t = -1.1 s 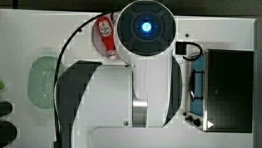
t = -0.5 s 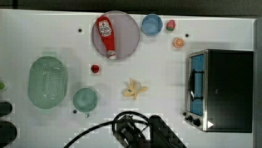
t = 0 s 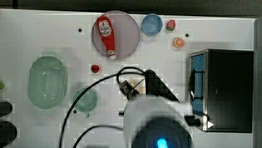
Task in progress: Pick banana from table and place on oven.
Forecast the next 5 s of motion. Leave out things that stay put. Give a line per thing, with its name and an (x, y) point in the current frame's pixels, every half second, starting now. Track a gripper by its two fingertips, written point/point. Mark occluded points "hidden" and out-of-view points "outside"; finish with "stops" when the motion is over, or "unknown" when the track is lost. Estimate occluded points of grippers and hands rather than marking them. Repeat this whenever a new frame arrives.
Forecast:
peeled yellow toy banana: (134, 89) (134, 89) (134, 89) (134, 90) (134, 90) (131, 89) (128, 87) (129, 86) (165, 91) (203, 94) hidden
gripper: (149, 113)/(130, 90) (146, 99)/(132, 83) (147, 92)/(136, 78) (145, 98)/(134, 85) (142, 95)/(137, 88) (140, 89)/(137, 85) (142, 90)/(137, 84) (140, 89)/(134, 82) (177, 91)/(172, 84) (216, 96)/(211, 89) (238, 102)/(232, 97)

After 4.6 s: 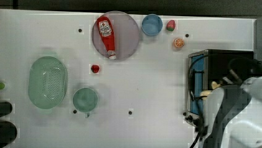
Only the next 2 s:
gripper: (228, 95)/(223, 89) (238, 103)/(229, 97) (241, 96)/(220, 84) (240, 89)/(217, 77) (198, 77)/(174, 62)

